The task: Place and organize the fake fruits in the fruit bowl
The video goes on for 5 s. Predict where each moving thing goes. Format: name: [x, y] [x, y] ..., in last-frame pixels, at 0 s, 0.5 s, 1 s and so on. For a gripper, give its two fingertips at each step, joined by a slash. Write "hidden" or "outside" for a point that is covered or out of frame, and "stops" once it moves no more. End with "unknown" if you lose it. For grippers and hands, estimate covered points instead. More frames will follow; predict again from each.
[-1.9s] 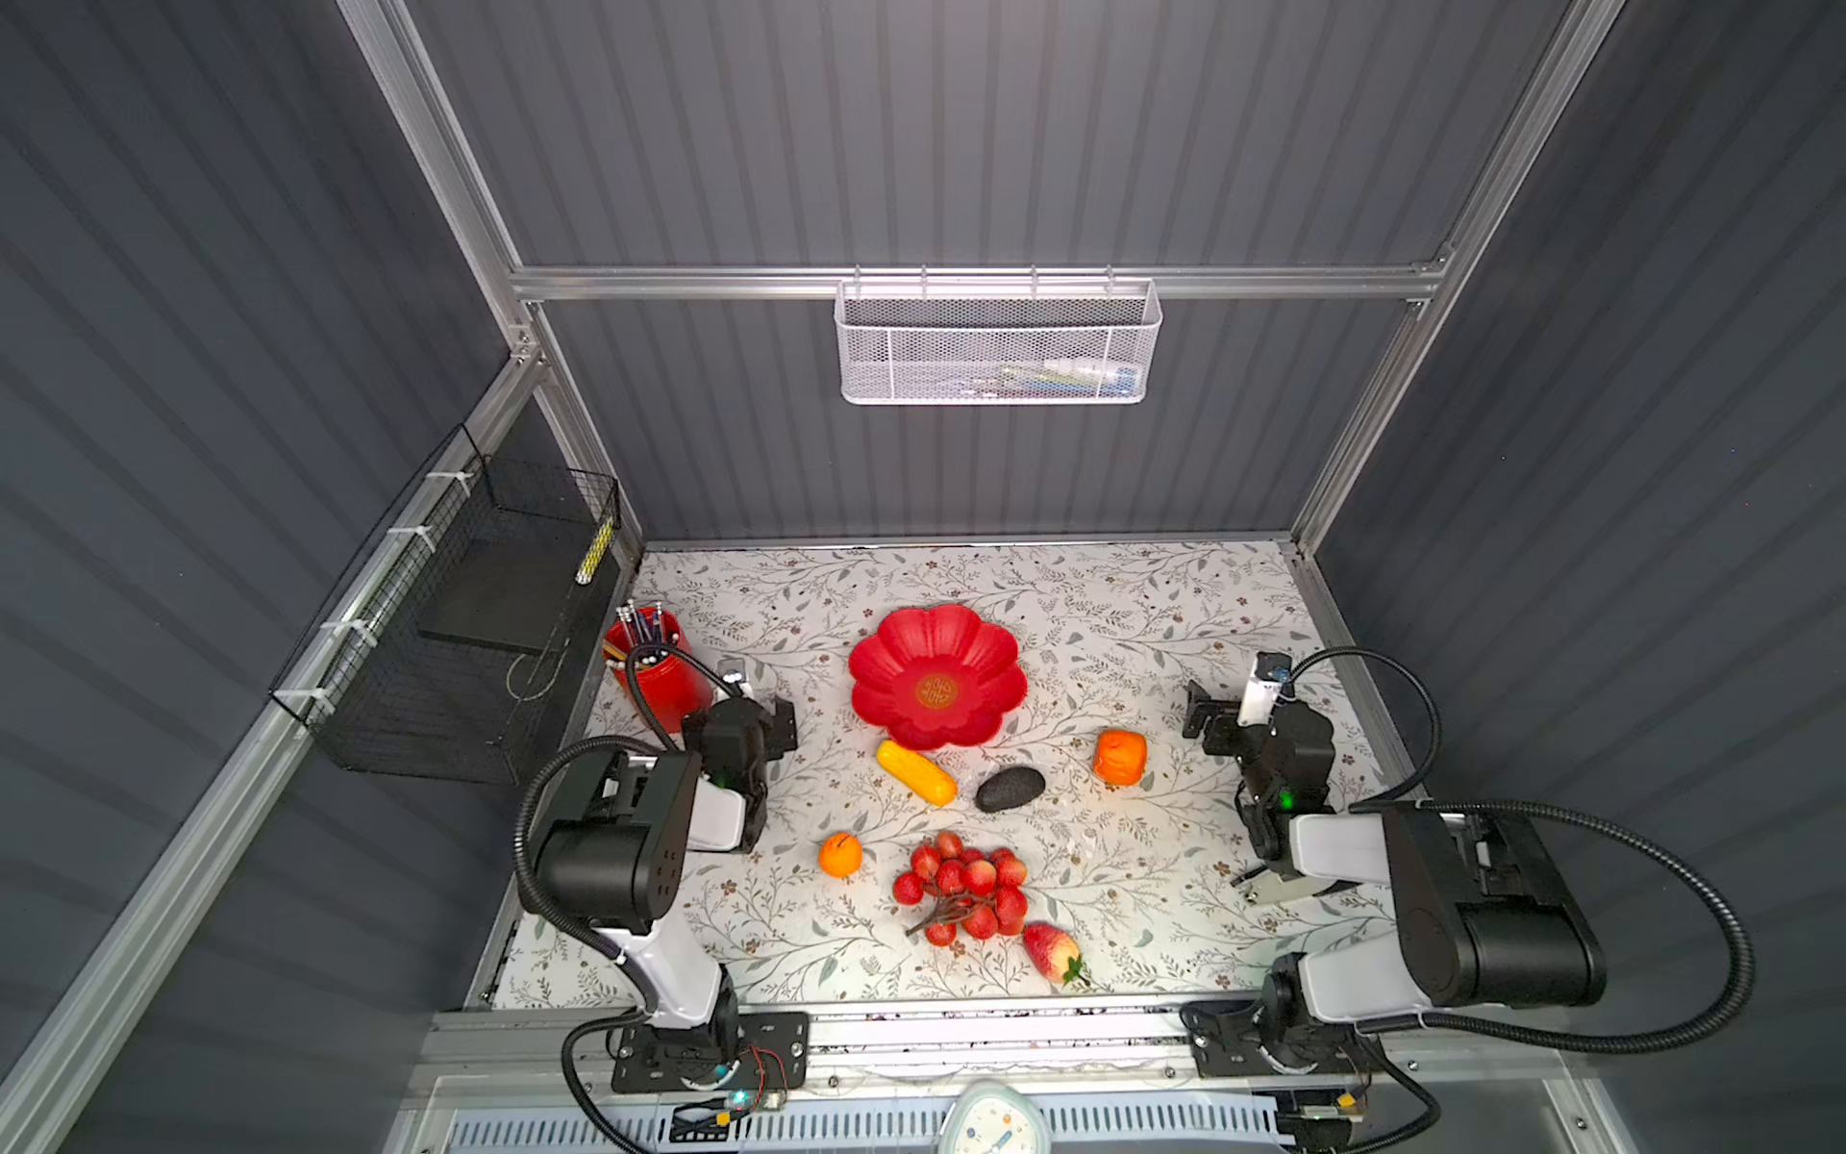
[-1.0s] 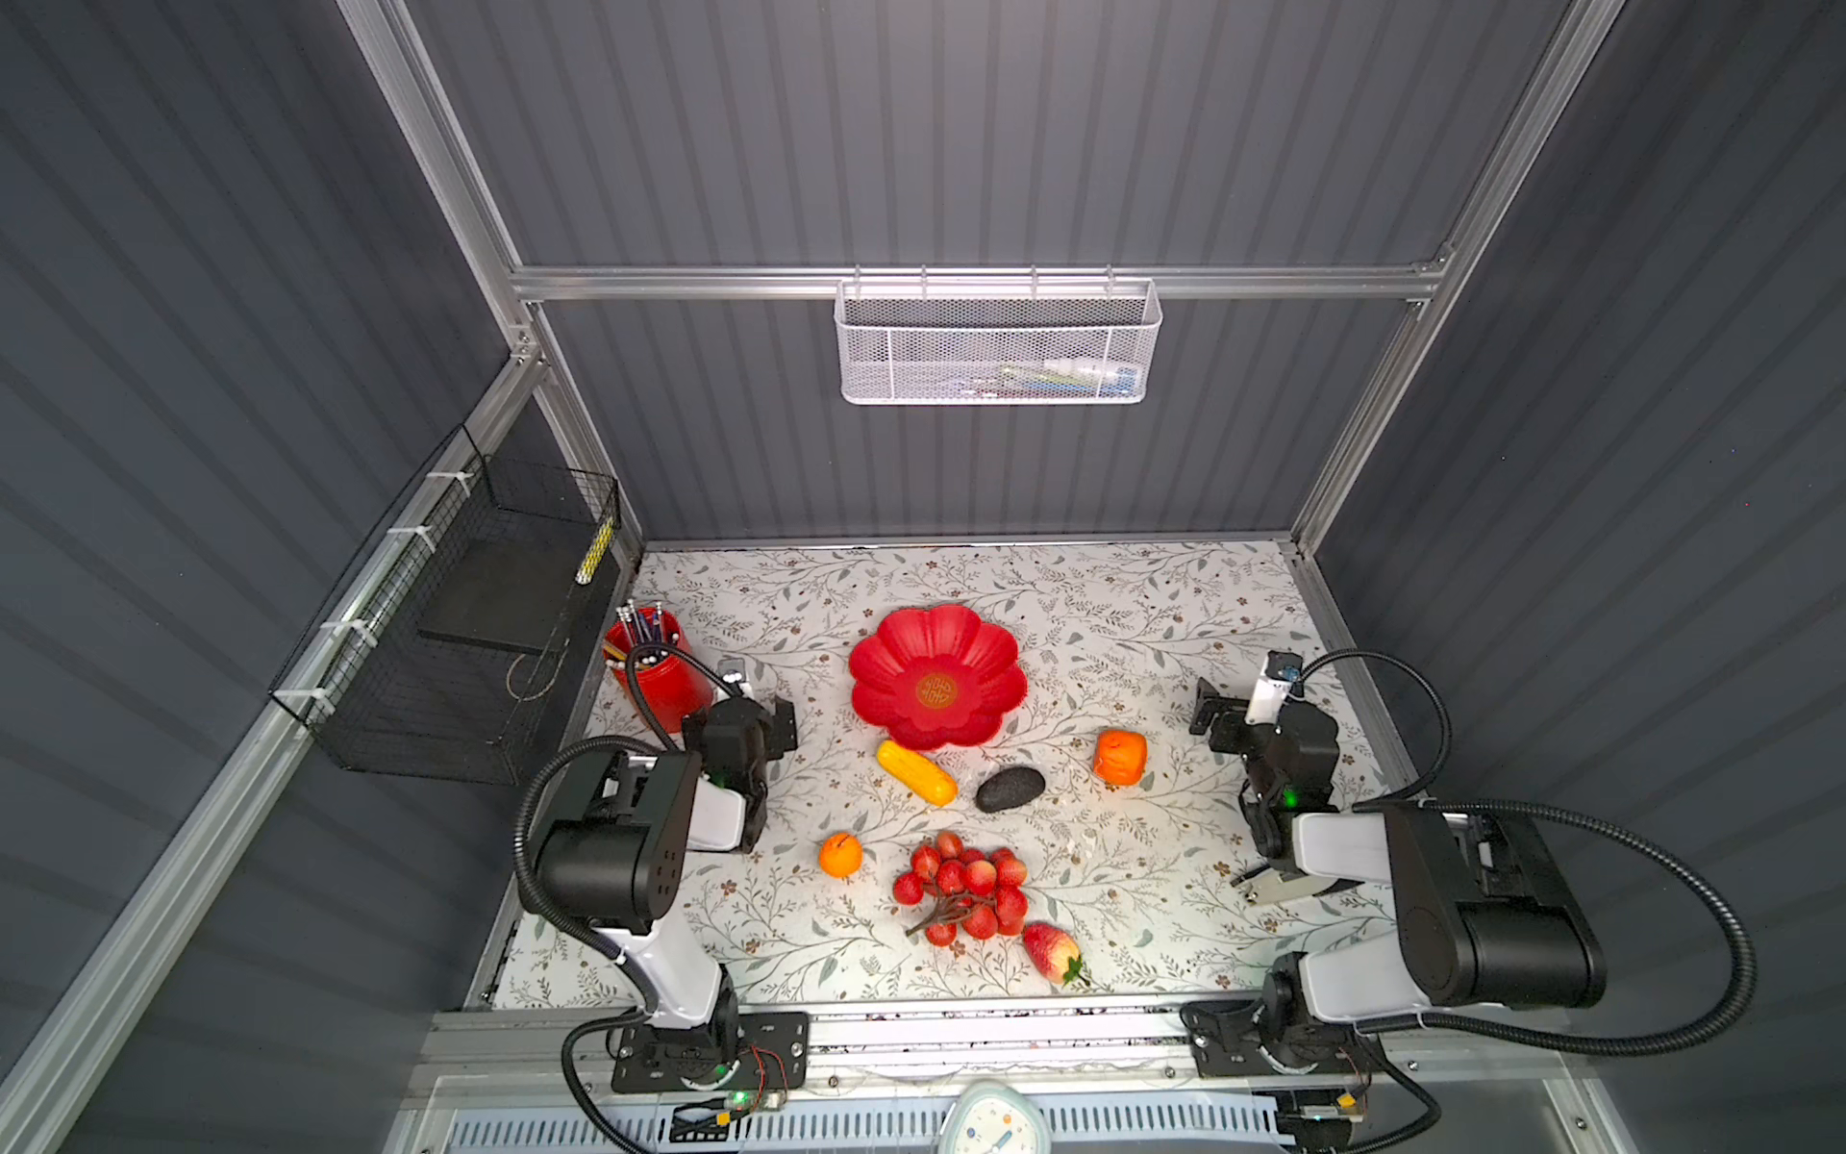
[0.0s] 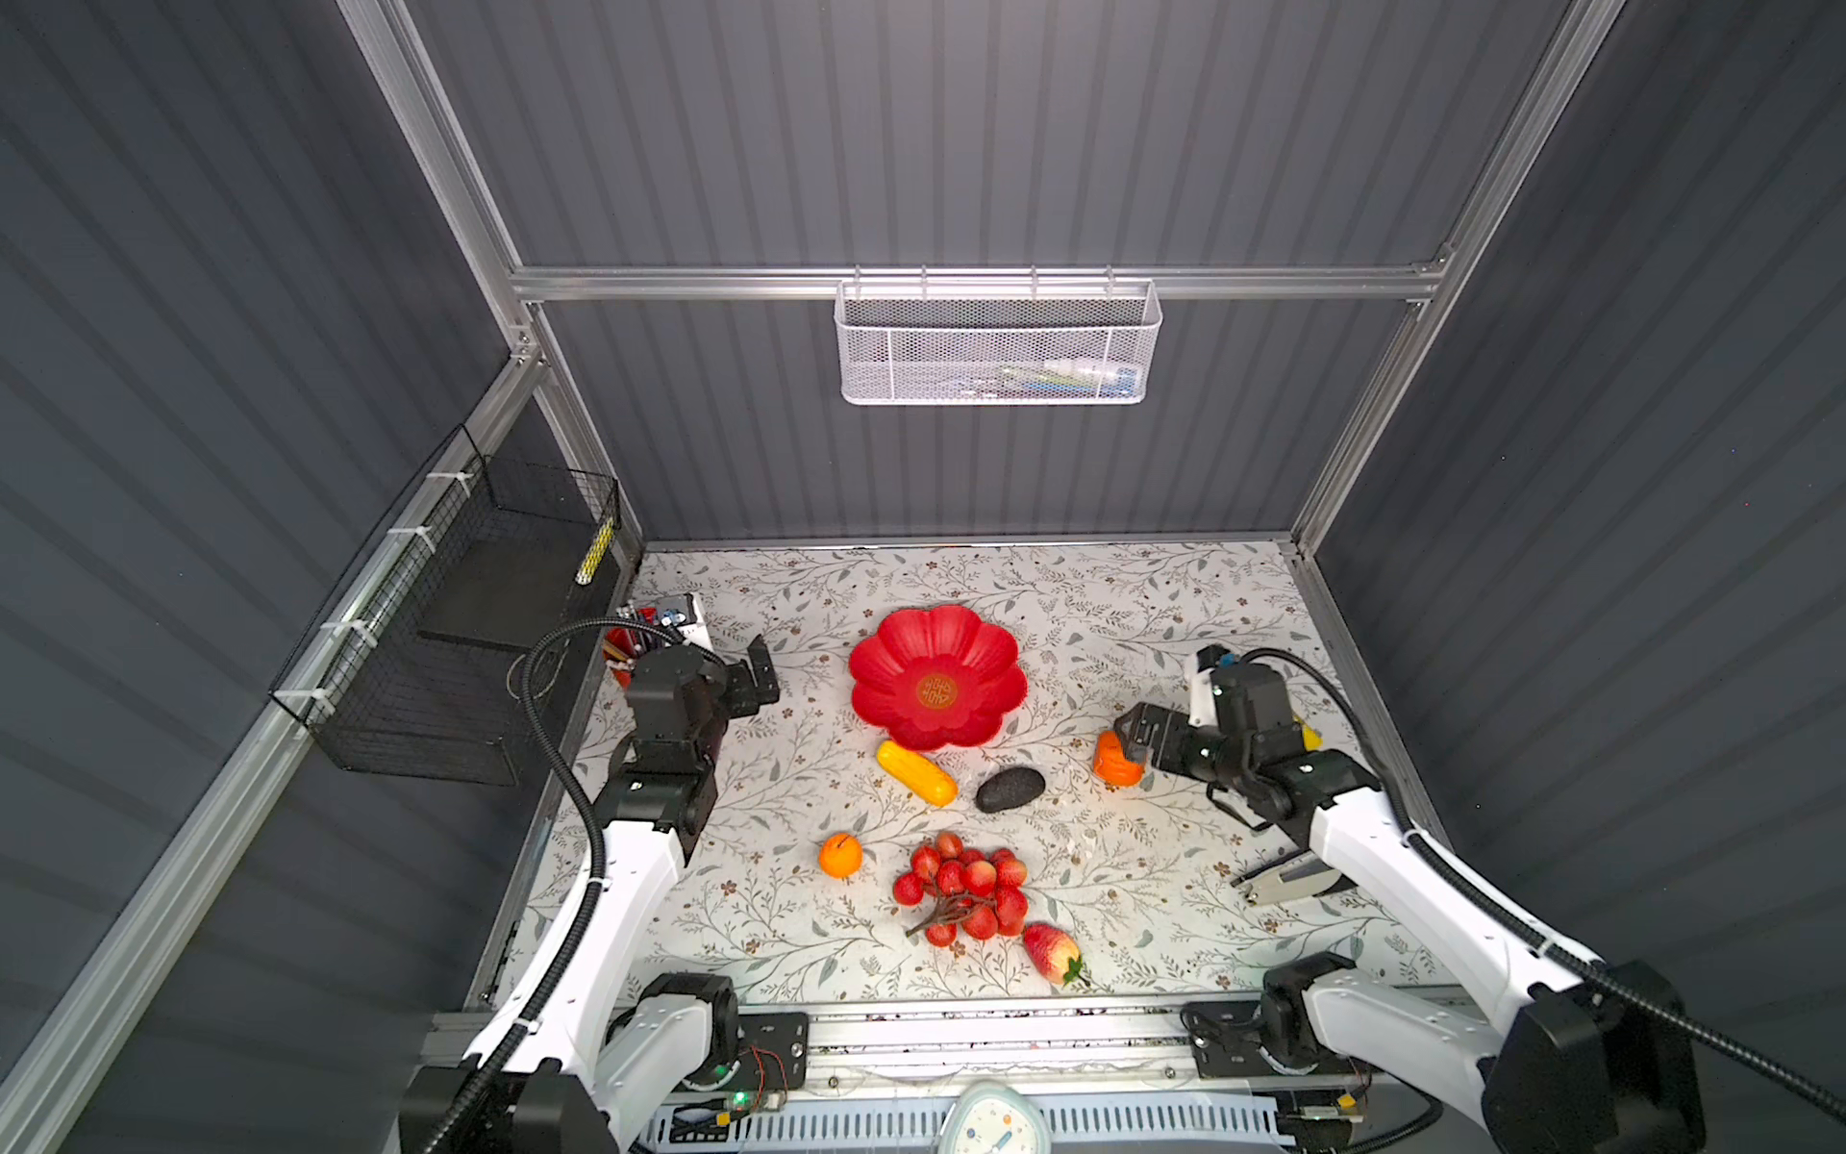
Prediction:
large orange fruit: [1119, 756] [1119, 759] [1093, 713] [1004, 675] [953, 679] stops
small orange: [839, 854] [839, 854] [839, 854] [839, 854] [839, 854] [839, 854] [839, 854] [842, 854] [840, 836] hidden [909, 687]
robot's left gripper: [680, 652]/[759, 640] [690, 660]/[768, 649] [693, 661]/[771, 651] [694, 664]/[772, 653] [693, 666]/[770, 653] [723, 687]/[793, 672] [790, 838]/[859, 821] [816, 853]/[867, 840] [826, 843]/[856, 835] [883, 674]/[913, 675] [901, 673]/[929, 675]
robot's right gripper: [1118, 719]/[1178, 733] [1092, 744]/[1154, 759] [1092, 724]/[1131, 729] [968, 649]/[1003, 646] [932, 677]/[971, 670] [965, 614]/[1032, 606] [1050, 672]/[1120, 670] [1058, 676]/[1129, 678] [1064, 676]/[1134, 678] [1066, 691]/[1137, 692] [1079, 719]/[1149, 723]

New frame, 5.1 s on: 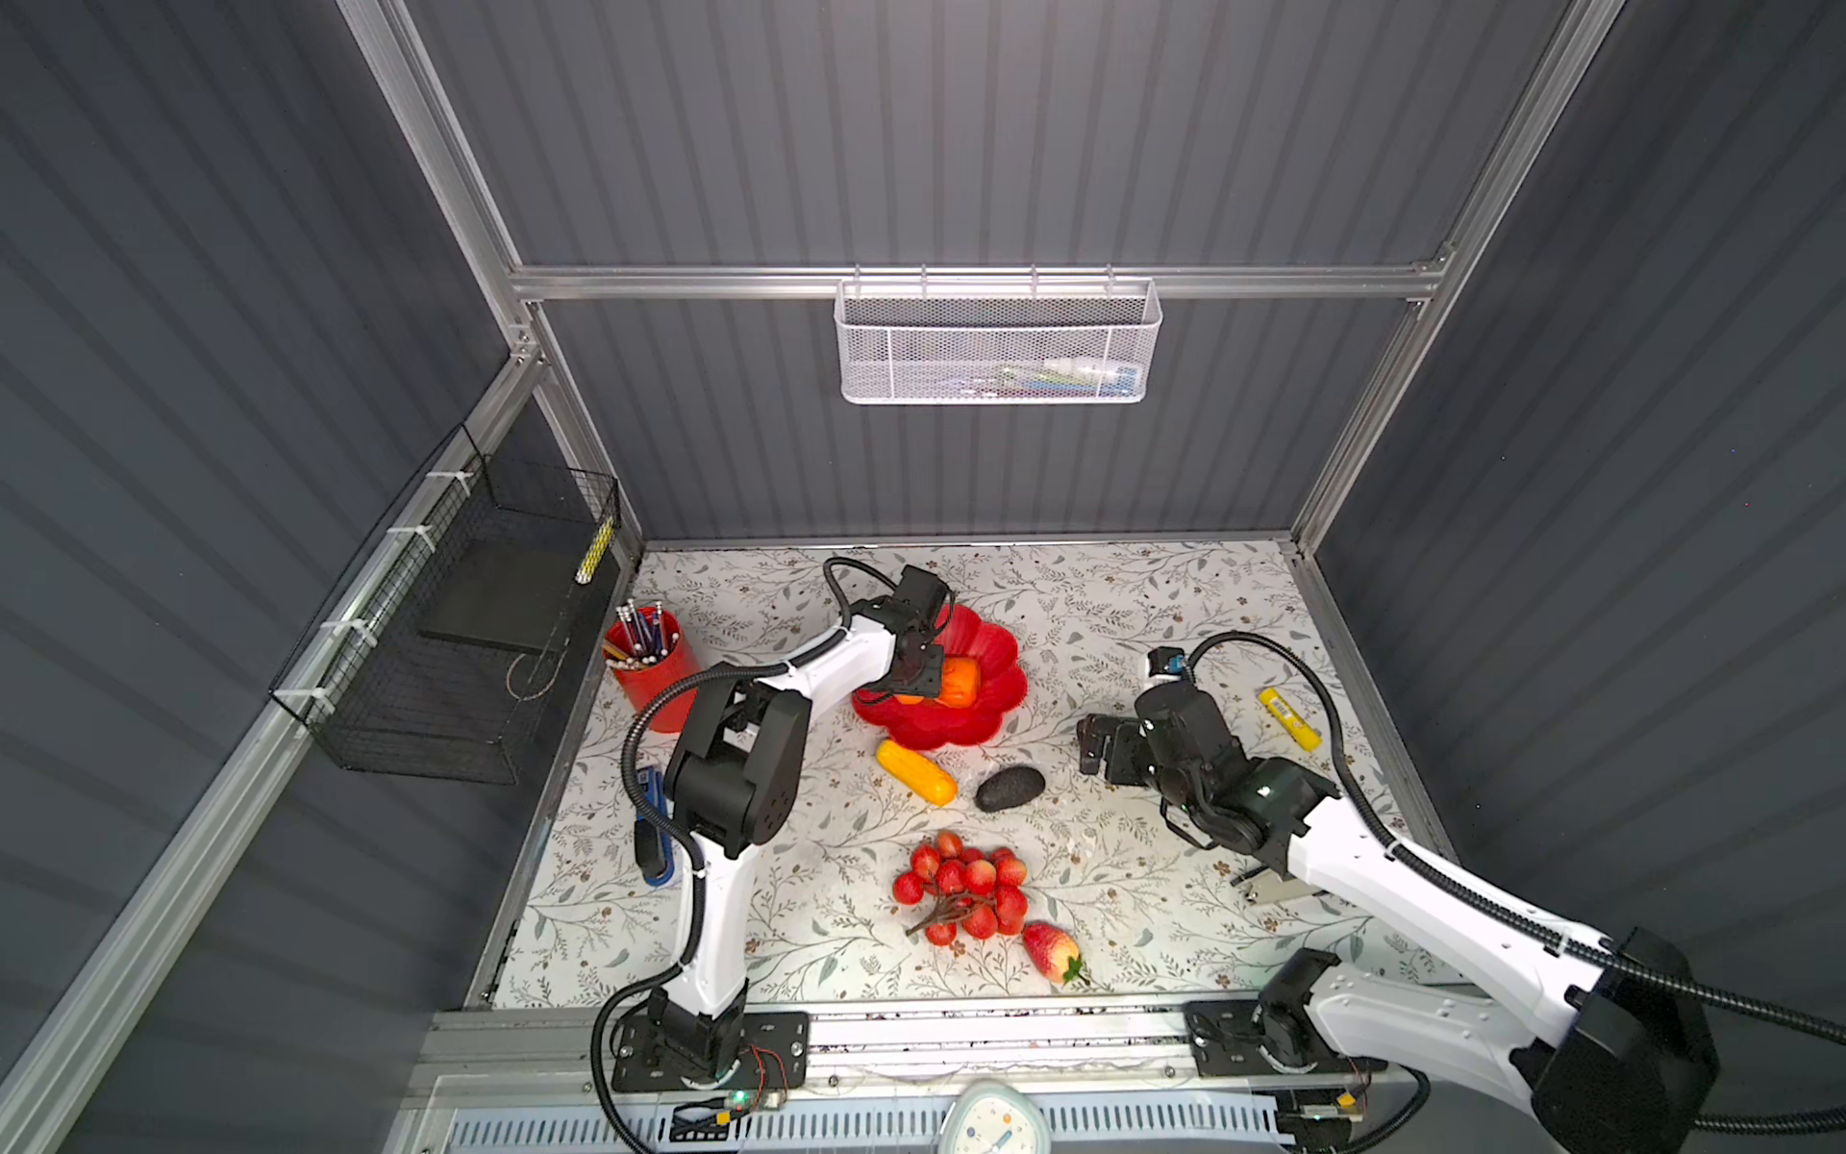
dark avocado: [1010, 788] [1010, 788] [1010, 788] [1015, 786] [1024, 784] [1024, 782] [1024, 782] [1020, 762] [1009, 703] [989, 680] [967, 690]
robot's left gripper: [895, 679]/[930, 682] [874, 630]/[939, 632] [795, 652]/[872, 642] [751, 697]/[830, 677] [746, 707]/[824, 684] [739, 727]/[815, 699] [736, 730]/[812, 701] [735, 732]/[812, 703] [736, 735]/[812, 706] [753, 747]/[825, 715] [831, 775]/[891, 747]
robot's right gripper: [1079, 723]/[1148, 727] [1038, 751]/[1101, 757] [997, 778]/[1053, 796] [991, 773]/[1029, 795] [1034, 743]/[1060, 752] [1000, 722]/[1059, 730] [995, 754]/[1052, 763] [1012, 763]/[1041, 768] [1007, 681]/[1036, 682] [984, 664]/[1014, 663] [976, 626]/[1032, 625]

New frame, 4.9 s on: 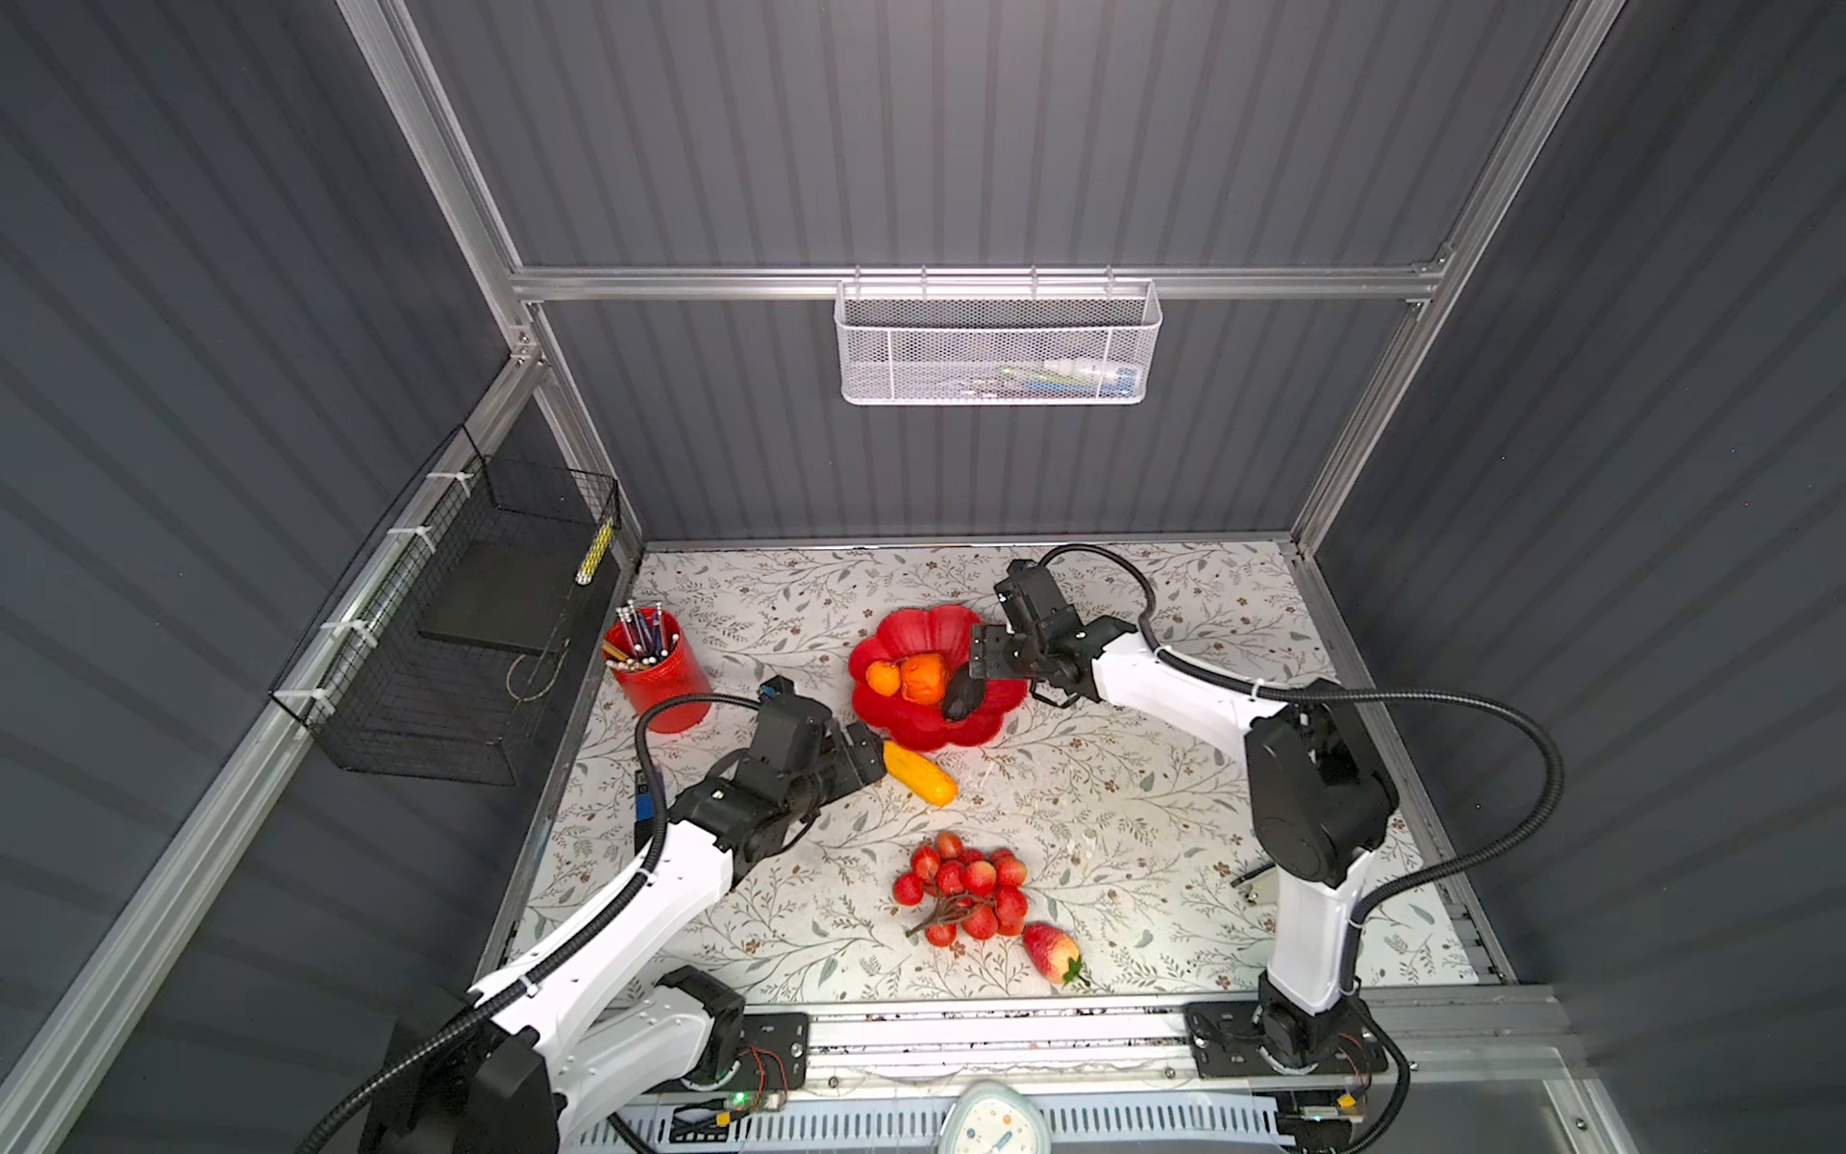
long yellow fruit: [914, 770] [916, 772] [914, 778] [905, 786] [871, 811] hidden hidden hidden [917, 704] stops
robot's left gripper: [818, 771]/[880, 742] [869, 802]/[929, 780] [889, 795]/[947, 774] [900, 786]/[937, 771] [863, 810]/[889, 797] [870, 735]/[898, 724] [903, 704]/[928, 693] [908, 706]/[940, 690] [892, 679]/[950, 650] [803, 672]/[870, 641] [764, 703]/[834, 668]
robot's right gripper: [970, 643]/[1022, 641] [1023, 641]/[1089, 642] [1092, 666]/[1158, 674] [1113, 671]/[1180, 682] [1107, 673]/[1172, 685] [1103, 676]/[1166, 687] [1123, 686]/[1188, 698] [1126, 688]/[1193, 699] [1113, 719]/[1180, 723] [1051, 905]/[1106, 875] [1031, 963]/[1077, 931]

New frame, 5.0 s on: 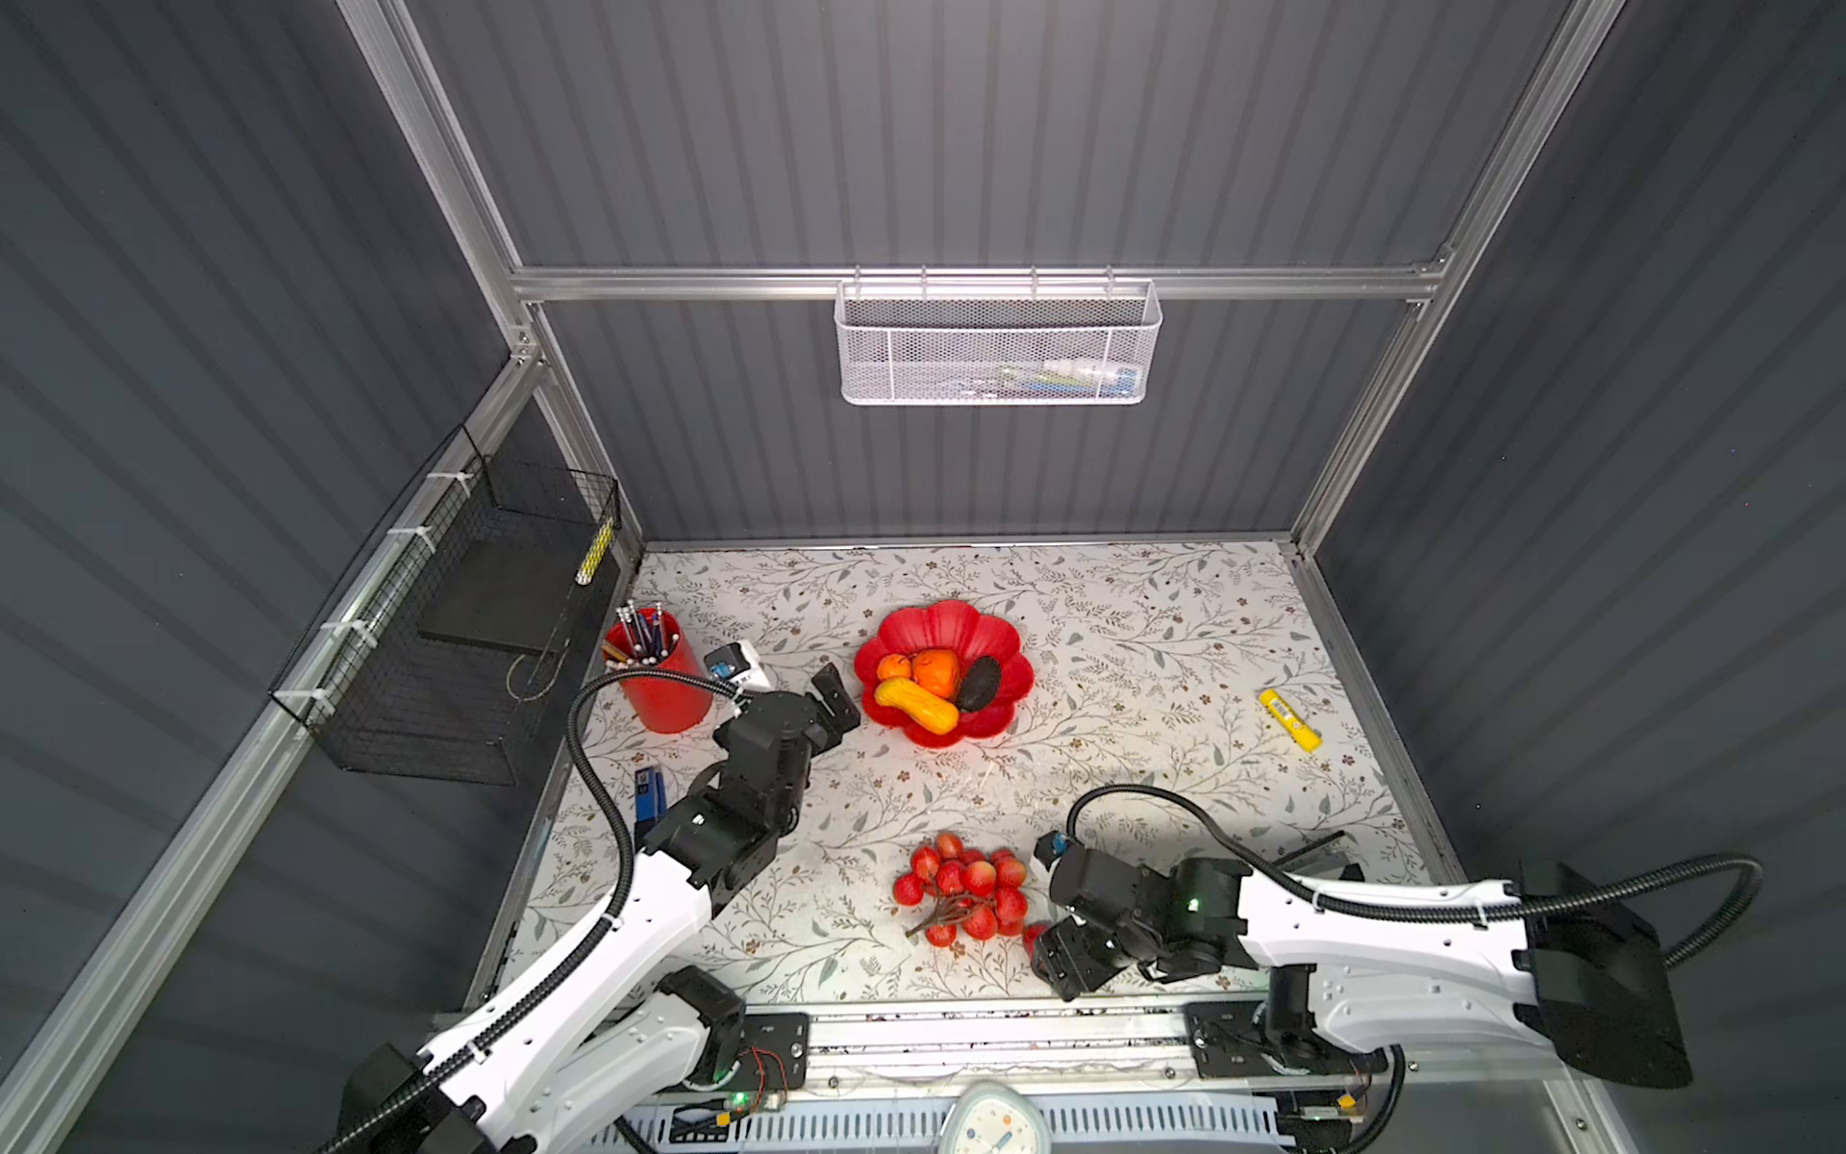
strawberry: [1056, 952] [1073, 929] [1087, 802] hidden [956, 637] [950, 642] [949, 643] [949, 643] [949, 643] [949, 643] hidden
red grape bunch: [963, 889] [963, 889] [963, 889] [963, 889] [963, 889] [963, 889] [963, 889] [963, 889] [971, 885] [997, 851] [1010, 739]
robot's left gripper: [764, 703]/[833, 668] [760, 709]/[829, 674] [758, 726]/[826, 690] [747, 761]/[816, 725] [793, 792]/[860, 767] [868, 826]/[918, 817] [887, 899]/[936, 898] [913, 935]/[953, 940] [949, 930]/[963, 932] [979, 895]/[983, 895] [1004, 719]/[1008, 720]
robot's right gripper: [1032, 964]/[1077, 933] [1054, 937]/[1082, 922] [1025, 714]/[1055, 710] [958, 622]/[983, 616] [946, 637]/[986, 623] [998, 598]/[1060, 585] [1048, 639]/[1109, 636] [1056, 648]/[1116, 648] [1063, 653]/[1124, 655] [1077, 659]/[1138, 664] [1115, 656]/[1179, 662]

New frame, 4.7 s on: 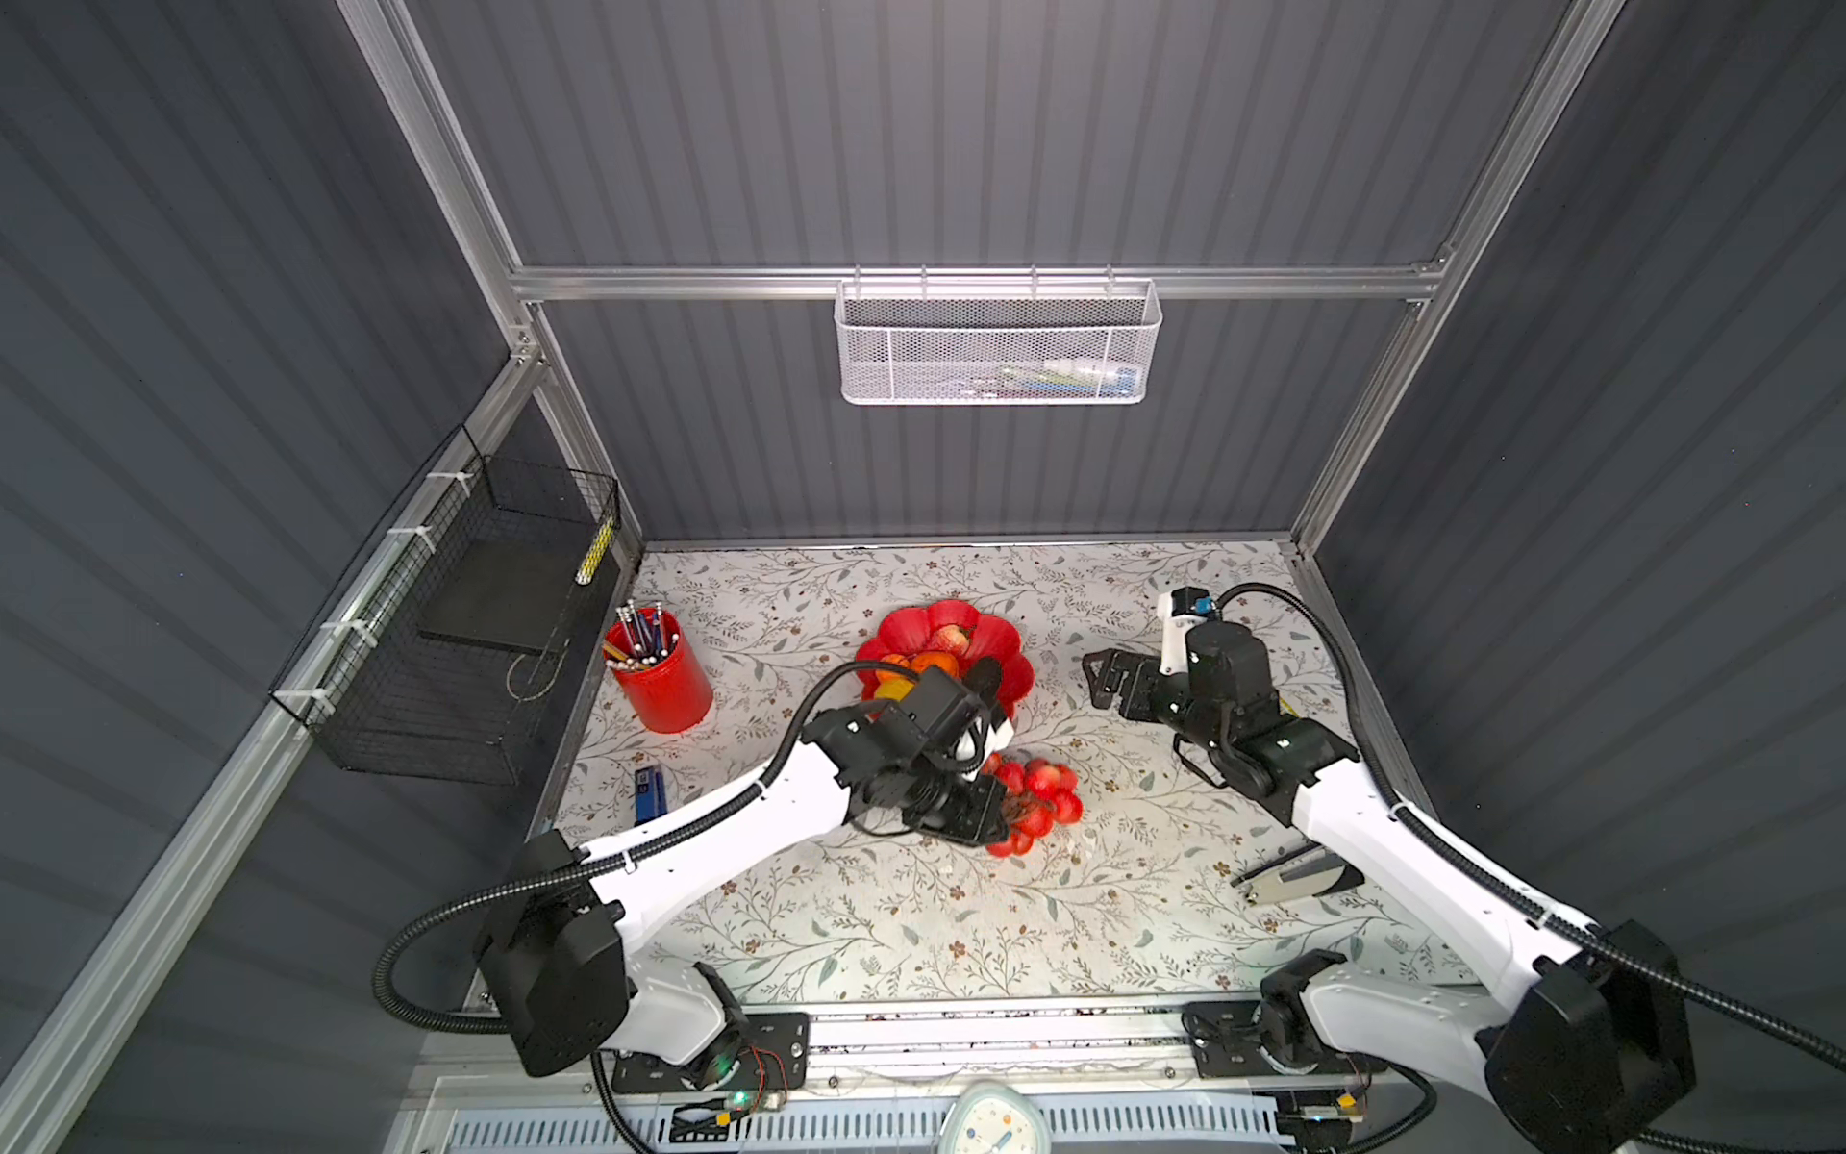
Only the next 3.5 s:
red grape bunch: [1018, 799] [1004, 699] [981, 654] stops
robot's left gripper: [1001, 834]/[1005, 835] [997, 675]/[1002, 676] [963, 691]/[967, 691] [922, 661]/[984, 663] [791, 659]/[869, 659] [713, 732]/[787, 729] [711, 708]/[780, 702] [707, 708]/[775, 699]
robot's right gripper: [1085, 657]/[1147, 662] [1132, 665]/[1197, 673] [1143, 677]/[1209, 687] [1142, 677]/[1209, 687] [1185, 678]/[1260, 691] [1210, 695]/[1287, 708] [1224, 674]/[1298, 687] [1217, 671]/[1290, 682]

